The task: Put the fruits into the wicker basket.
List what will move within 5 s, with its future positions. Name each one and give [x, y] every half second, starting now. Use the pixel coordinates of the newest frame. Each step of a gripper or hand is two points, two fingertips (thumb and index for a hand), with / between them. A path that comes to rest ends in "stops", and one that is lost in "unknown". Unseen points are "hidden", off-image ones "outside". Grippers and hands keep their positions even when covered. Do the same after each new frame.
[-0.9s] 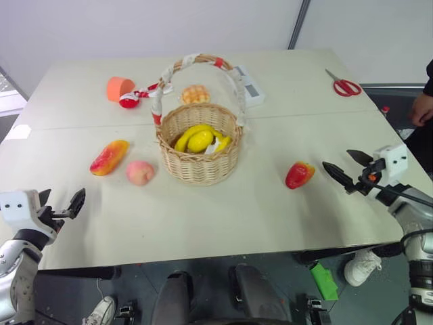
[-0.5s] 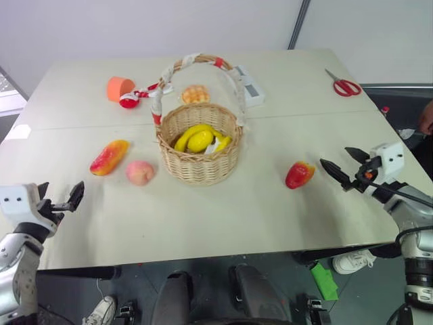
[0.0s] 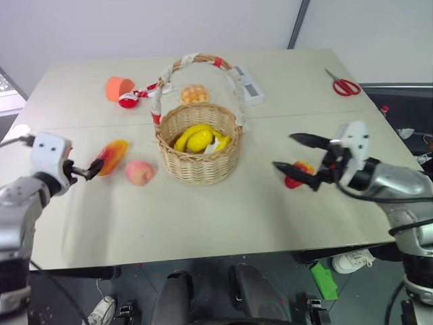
long red-yellow mango: [109, 158] [113, 156] [105, 138] [131, 128] [178, 138] [184, 140] stops
pink peach: [140, 173] [140, 173] [140, 173] [140, 173] [140, 173] [139, 170] [137, 167] [177, 140] [205, 135] [205, 142] [207, 143]
small red fruit with yellow end: [300, 175] hidden hidden hidden hidden hidden hidden [300, 175] [300, 175] [283, 167] [242, 148]
left gripper: [72, 147]/[104, 158] [102, 150]/[123, 162] [97, 134]/[119, 145] [122, 121]/[146, 136] [179, 111]/[201, 133] [161, 120]/[181, 140] [138, 146]/[156, 160] [169, 130]/[186, 147] [208, 118]/[224, 146] [212, 144]/[226, 178] [181, 144]/[198, 173]
right gripper: [272, 162]/[288, 135] [229, 179]/[241, 145] [218, 184]/[229, 147] [218, 184]/[229, 147] [218, 181]/[230, 145] [217, 180]/[230, 144] [213, 182]/[226, 145] [213, 178]/[225, 141] [259, 174]/[277, 147] [275, 168]/[297, 150] [233, 151]/[253, 132]

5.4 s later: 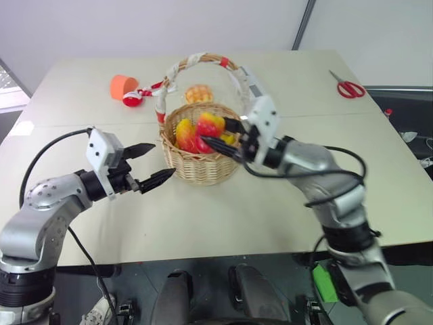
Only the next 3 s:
long red-yellow mango: [186, 139] [181, 140] [180, 139] [198, 133] [266, 119] [303, 115] [302, 114]
pink peach: [208, 143] [205, 142] [205, 142] [223, 135] [288, 124] [323, 121] [321, 121]
small red fruit with yellow end: [209, 133] [188, 132] [179, 139] [199, 133] [266, 120] [301, 115] [300, 114]
wicker basket with handle: [199, 129] [197, 129] [199, 128] [219, 120] [288, 109] [325, 107] [324, 106]
yellow banana: [199, 136] hidden [200, 136] [218, 129] [282, 119] [316, 117] [315, 116]
left gripper: [156, 145]/[176, 169] [163, 145]/[184, 168] [168, 142]/[191, 164] [173, 139]/[196, 161] [182, 136]/[204, 158] [164, 140]/[186, 158] [139, 151]/[162, 165]
right gripper: [200, 137]/[218, 118] [223, 135]/[242, 115] [238, 129]/[256, 114] [249, 105]/[262, 102] [322, 104]/[333, 103] [355, 121]/[378, 116] [321, 144]/[348, 131]
human hand: outside outside outside outside [430, 137]/[424, 137] [422, 128]/[417, 127] [411, 112]/[406, 113]

